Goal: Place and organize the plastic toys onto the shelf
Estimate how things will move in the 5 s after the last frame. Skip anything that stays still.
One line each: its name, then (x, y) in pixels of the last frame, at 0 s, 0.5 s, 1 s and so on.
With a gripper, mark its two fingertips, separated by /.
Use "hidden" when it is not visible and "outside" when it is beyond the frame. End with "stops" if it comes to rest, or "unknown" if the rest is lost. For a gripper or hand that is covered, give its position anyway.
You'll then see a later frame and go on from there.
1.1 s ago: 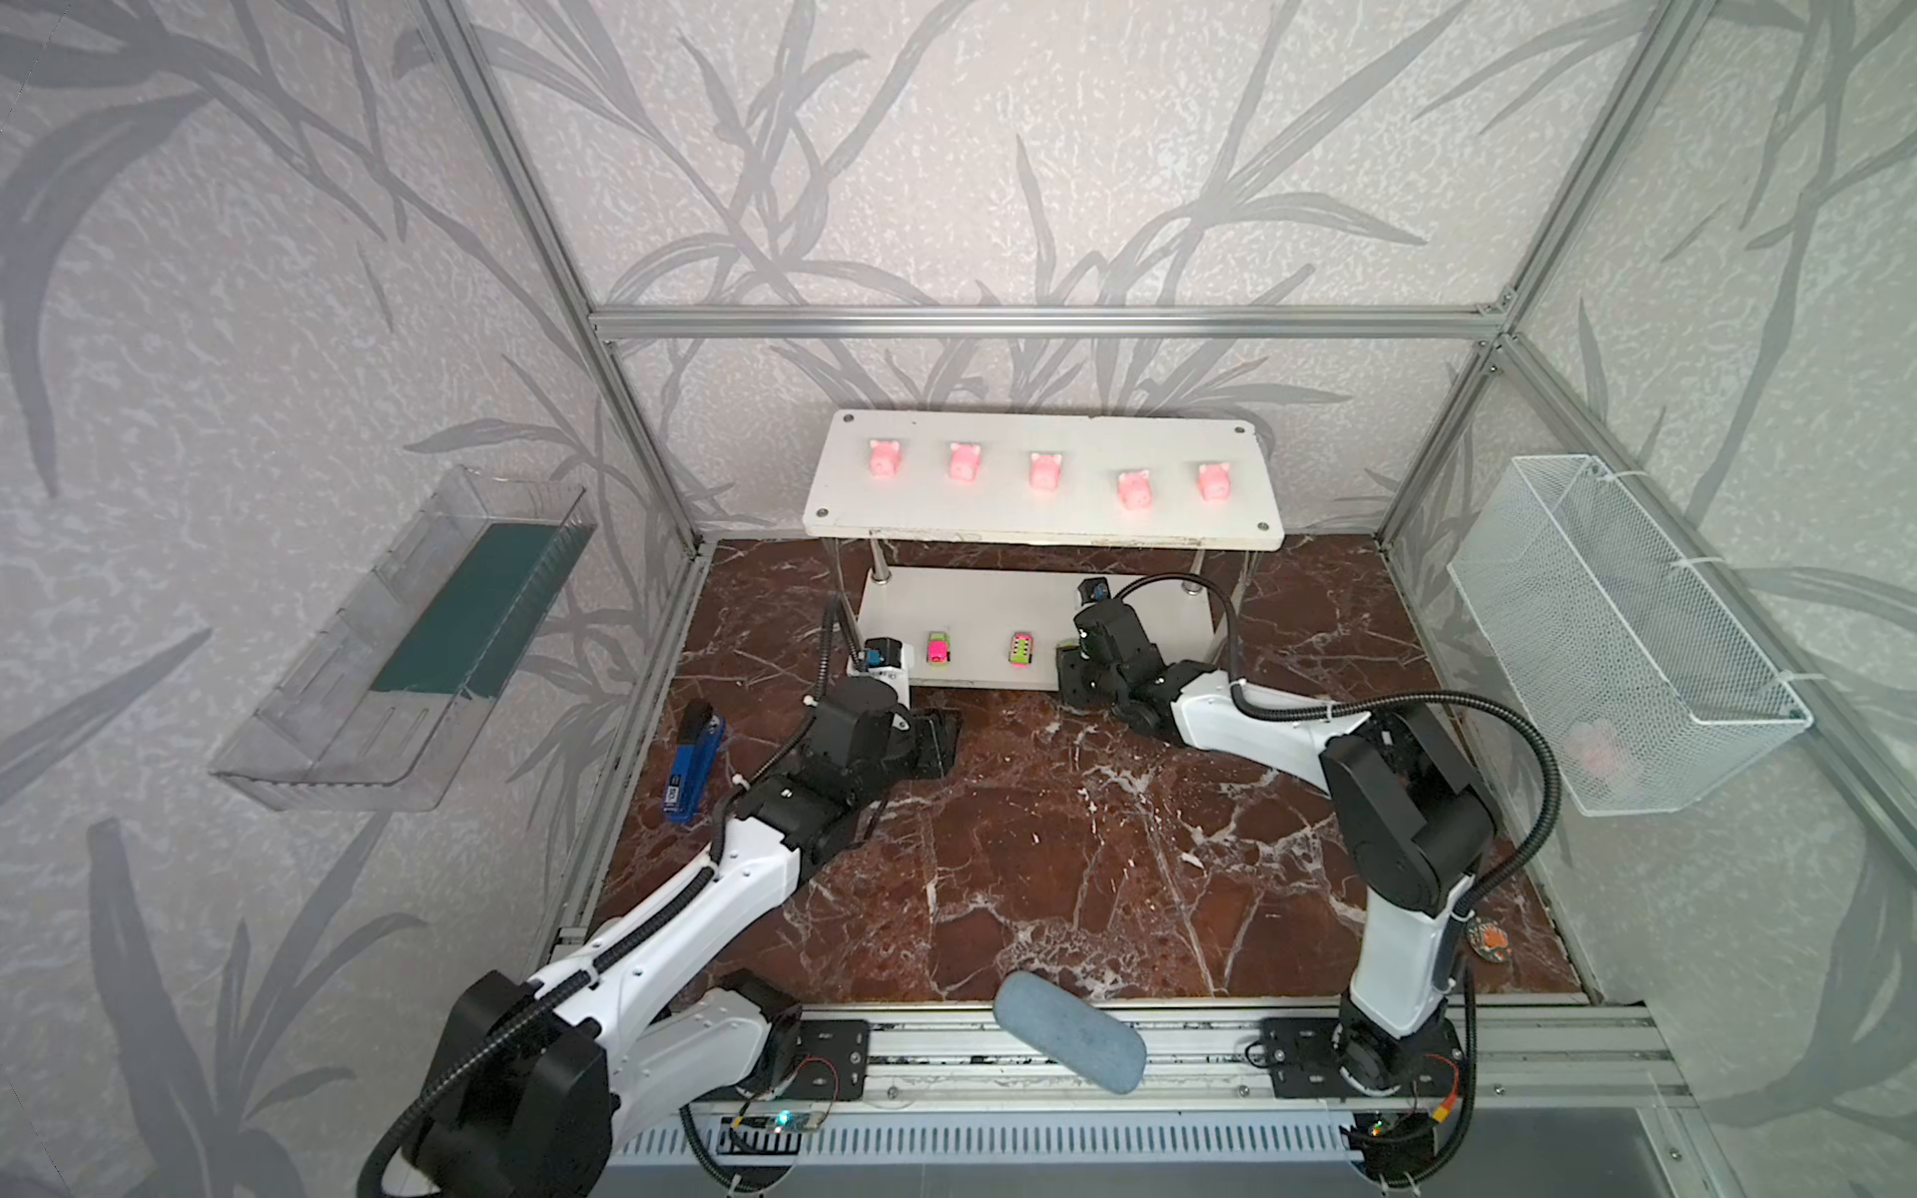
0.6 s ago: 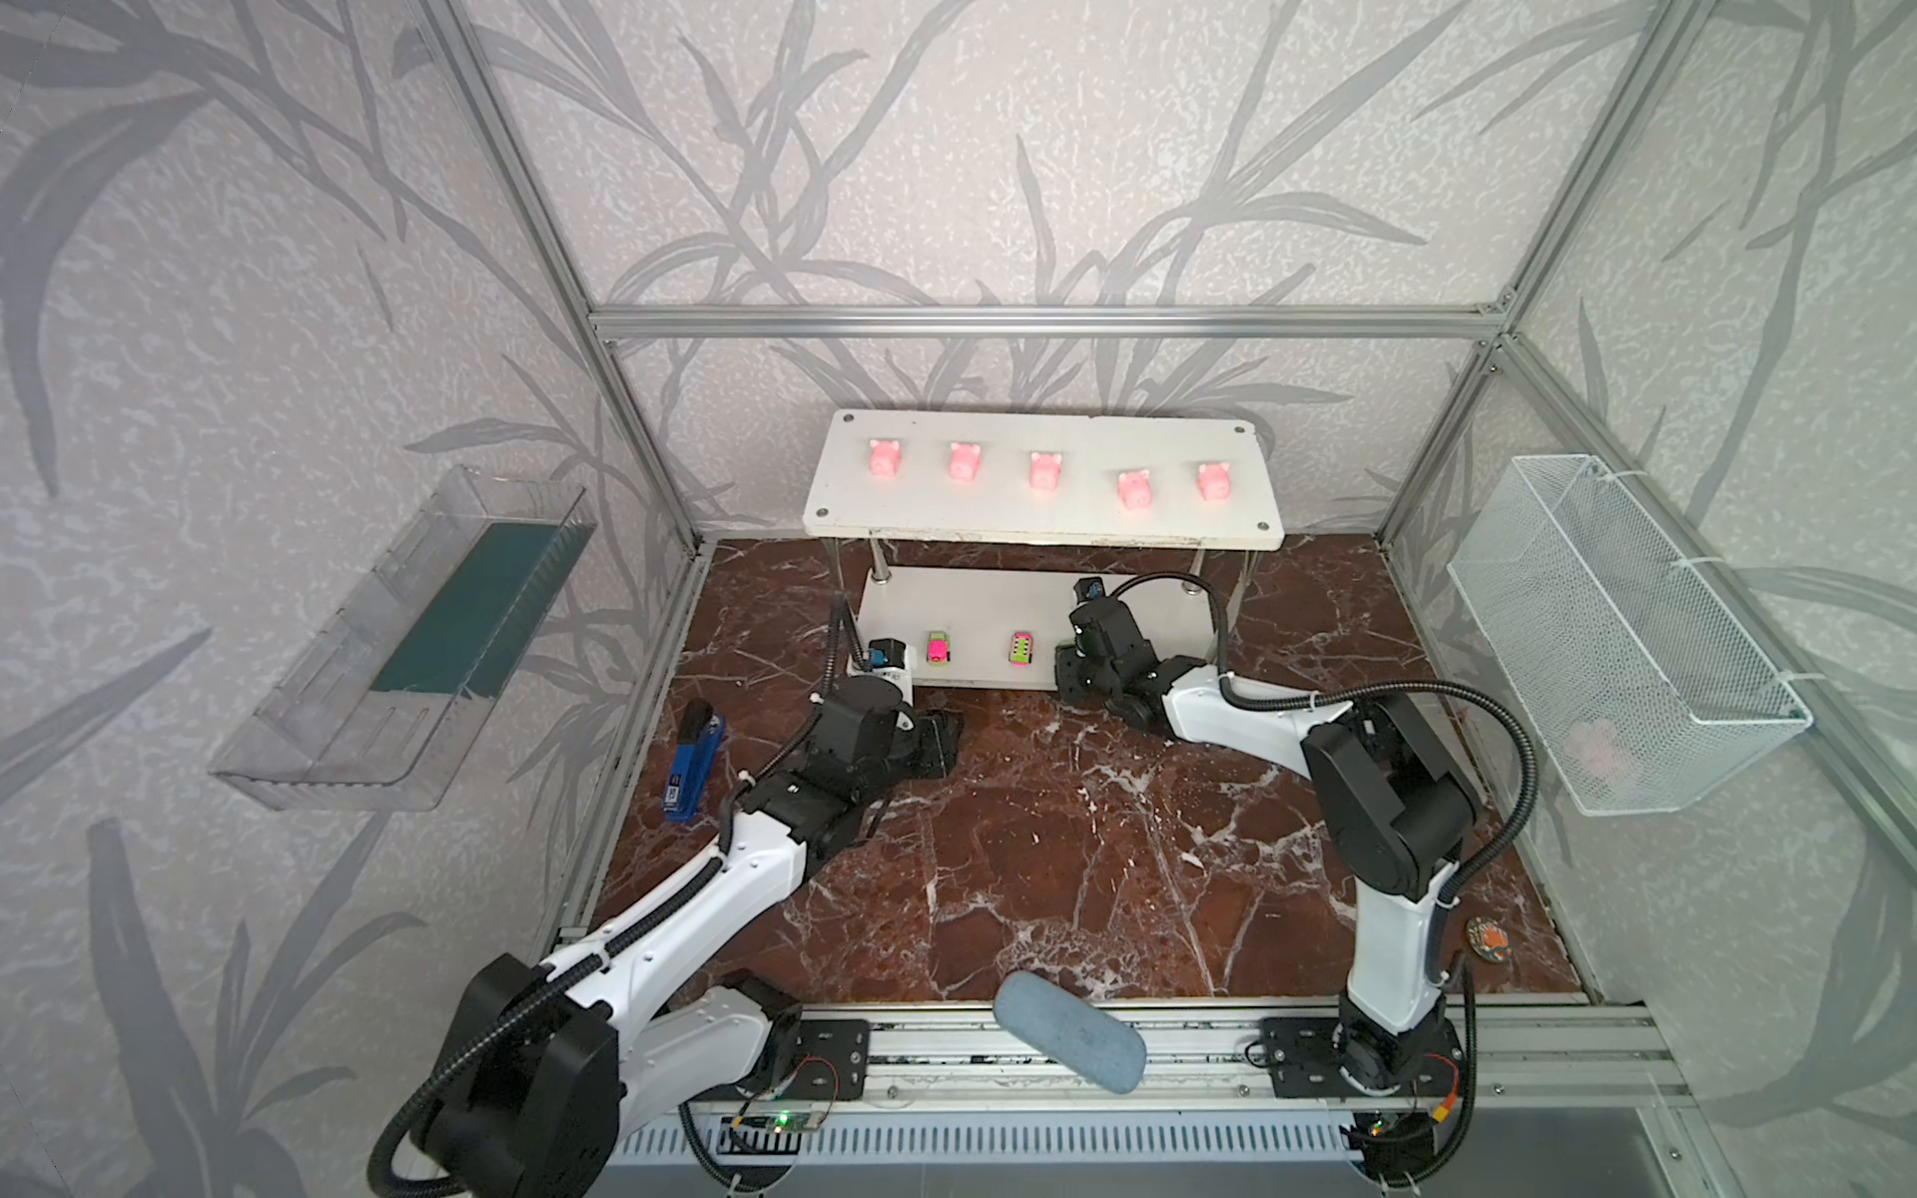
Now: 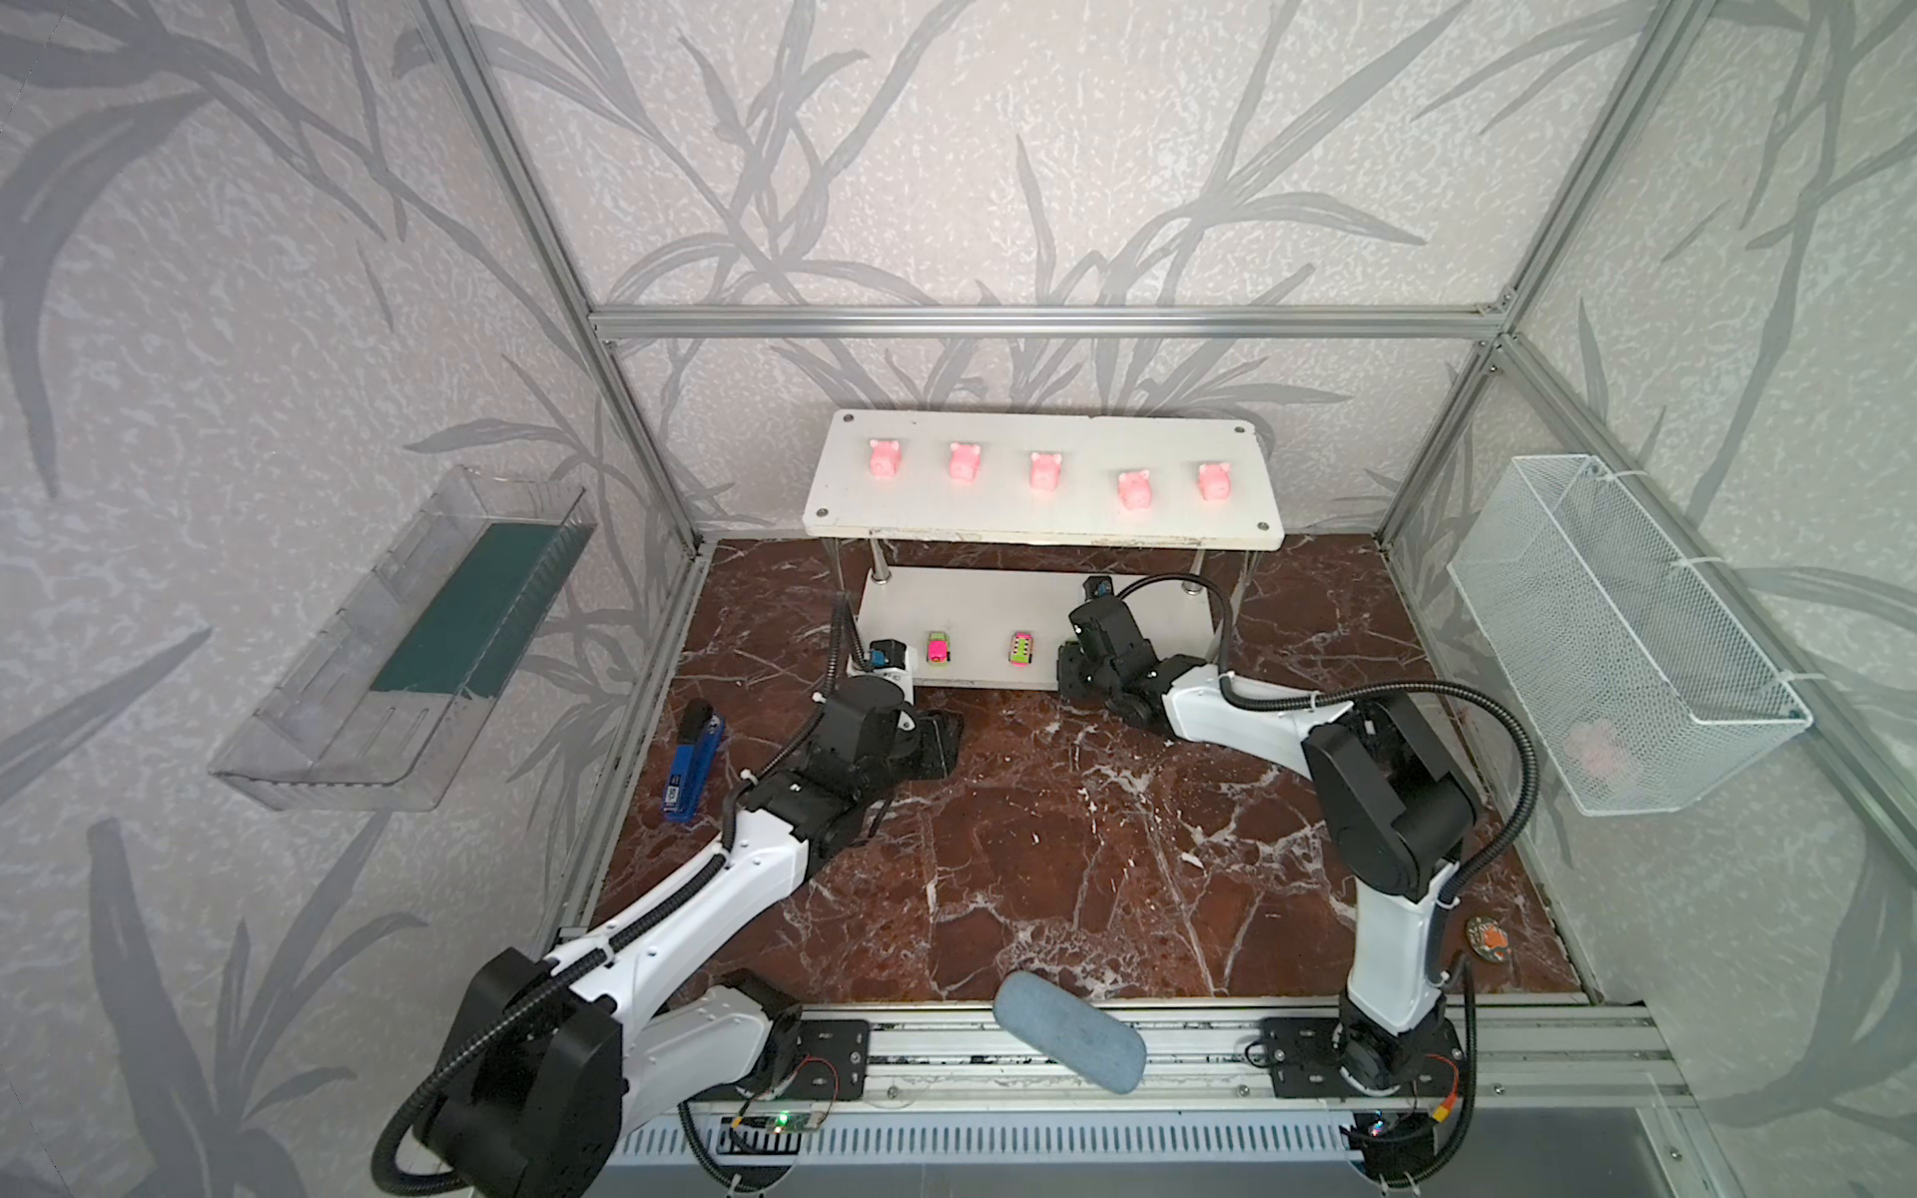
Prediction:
left gripper: (958, 722)/(953, 767) (958, 722)/(953, 767) (958, 725)/(953, 770) (958, 725)/(953, 770) (961, 725)/(955, 770) (998, 719)/(989, 763) (1025, 703)/(1016, 747) (962, 724)/(960, 774) (833, 748)/(849, 789) (801, 741)/(821, 774) (809, 717)/(826, 752)
right gripper: (1063, 650)/(1063, 692) (1066, 650)/(1066, 689) (1063, 650)/(1063, 692) (1064, 648)/(1064, 690) (1071, 629)/(1071, 671) (1108, 675)/(1113, 721) (1164, 726)/(1175, 776) (1211, 756)/(1221, 810) (1256, 756)/(1255, 808) (1265, 740)/(1262, 787) (1266, 725)/(1263, 766)

